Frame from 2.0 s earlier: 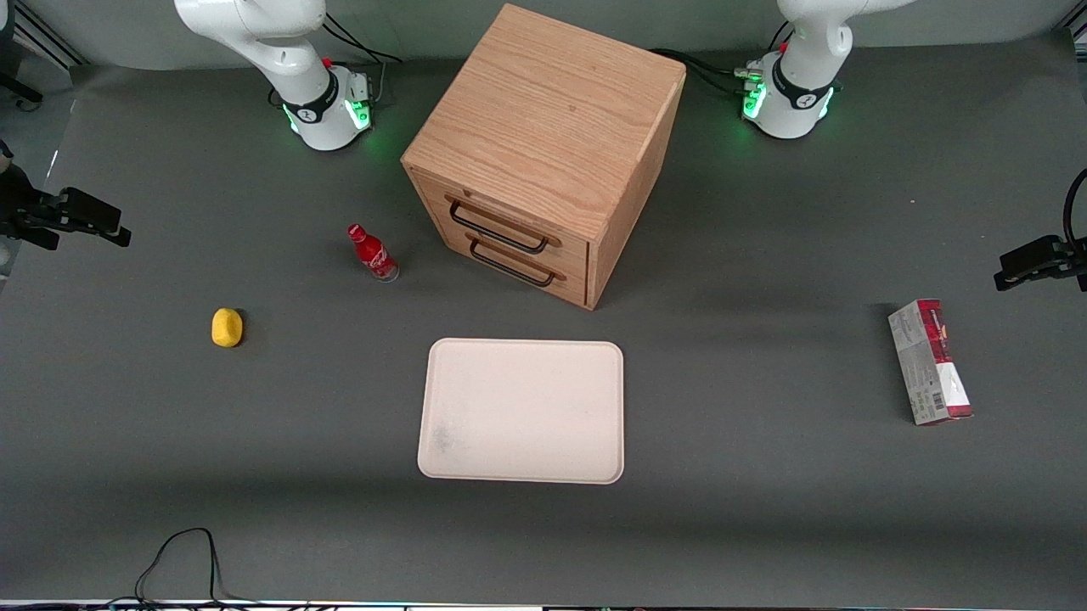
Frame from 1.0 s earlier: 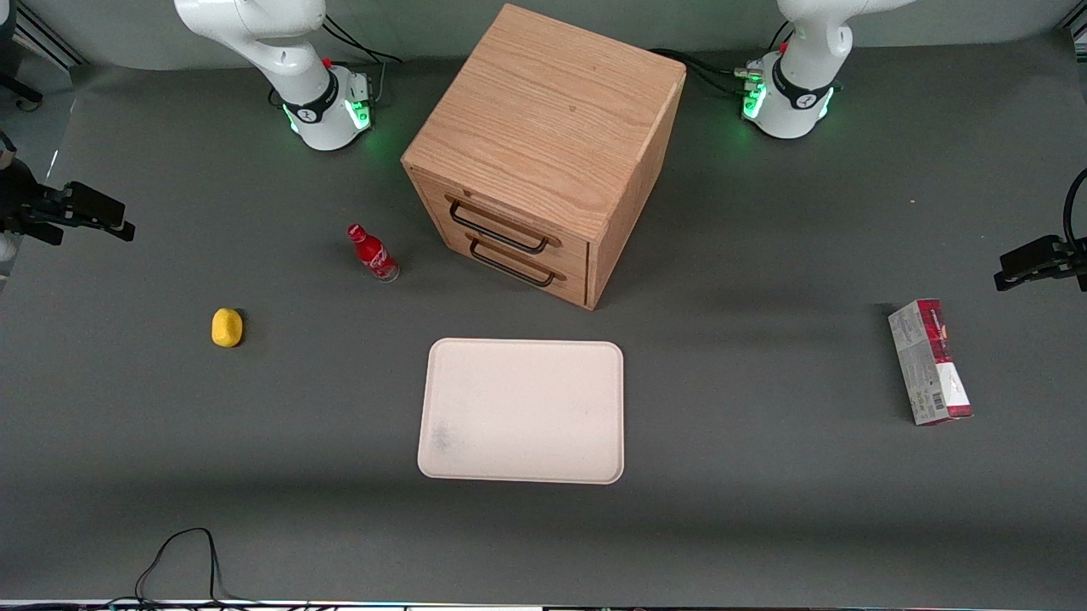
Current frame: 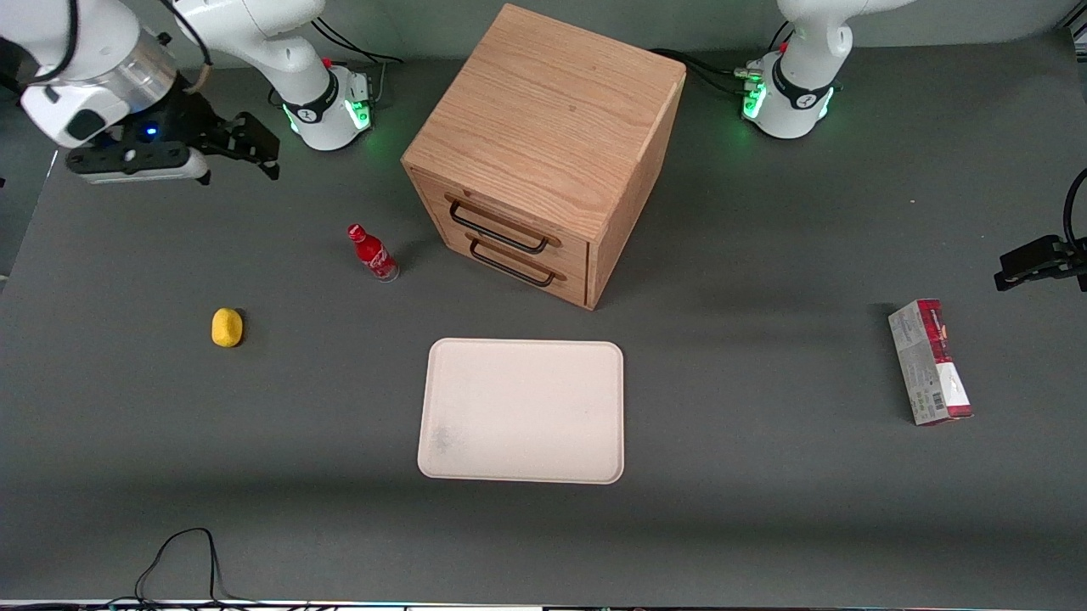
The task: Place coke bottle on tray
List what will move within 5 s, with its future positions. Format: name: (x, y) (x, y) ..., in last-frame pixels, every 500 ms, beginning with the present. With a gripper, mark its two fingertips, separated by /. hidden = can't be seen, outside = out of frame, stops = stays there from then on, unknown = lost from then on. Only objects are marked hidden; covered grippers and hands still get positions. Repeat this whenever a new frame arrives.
red coke bottle: (372, 253) (372, 253) (372, 253) (372, 253) (372, 253) (372, 253) (372, 253) (372, 253) (366, 247) (343, 224) (320, 207)
gripper: (209, 180)/(273, 176) (253, 155)/(312, 146) (282, 155)/(339, 148) (305, 192)/(357, 186) (312, 220)/(361, 217) (326, 236)/(373, 234) (332, 240)/(378, 238) (351, 241)/(371, 240) (352, 241)/(368, 240) (326, 217)/(344, 216) (281, 170)/(303, 169)

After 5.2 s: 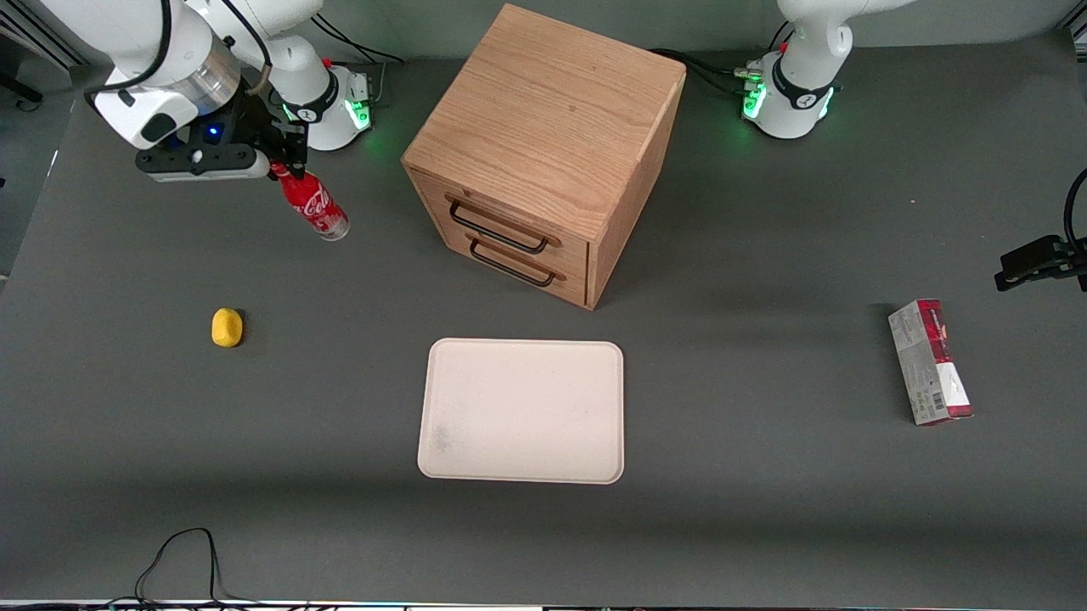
red coke bottle: (311, 202) (339, 273) (392, 341) (416, 374) (434, 407) (443, 417) stops
gripper: (278, 175)/(300, 174) (301, 245)/(325, 244) (364, 323)/(388, 321) (387, 359)/(408, 358) (410, 395)/(429, 394) (422, 410)/(441, 409) (421, 413)/(448, 412) (398, 398)/(453, 398) (344, 327)/(407, 326) (260, 252)/(325, 252) (183, 235)/(247, 232)

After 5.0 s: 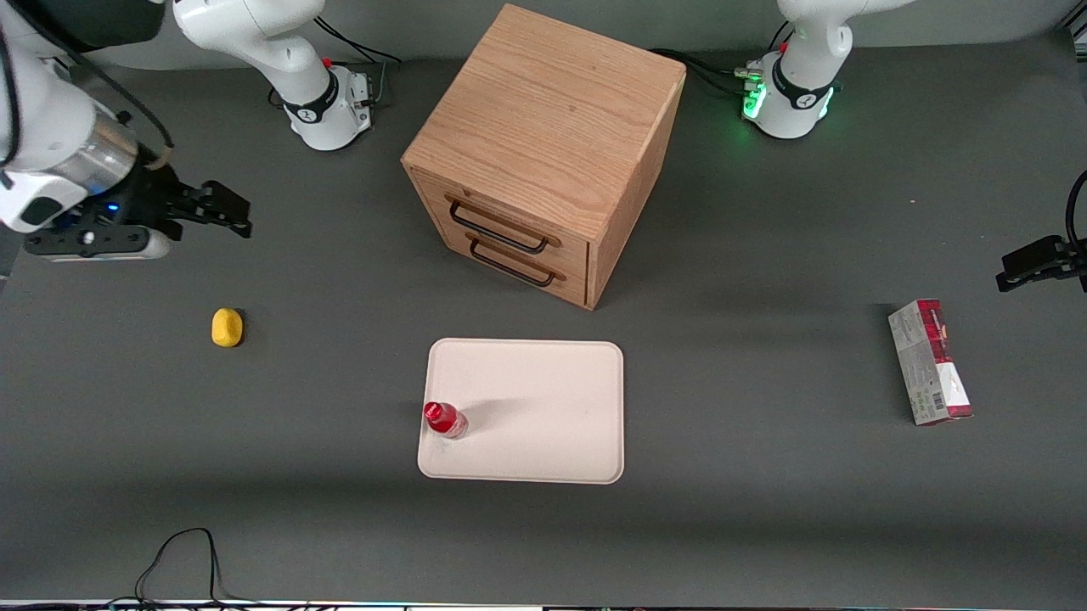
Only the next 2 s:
gripper: (183, 235)/(247, 232) (115, 218)/(178, 214) (100, 235)/(164, 230) (90, 257)/(155, 252) (80, 253)/(146, 249)

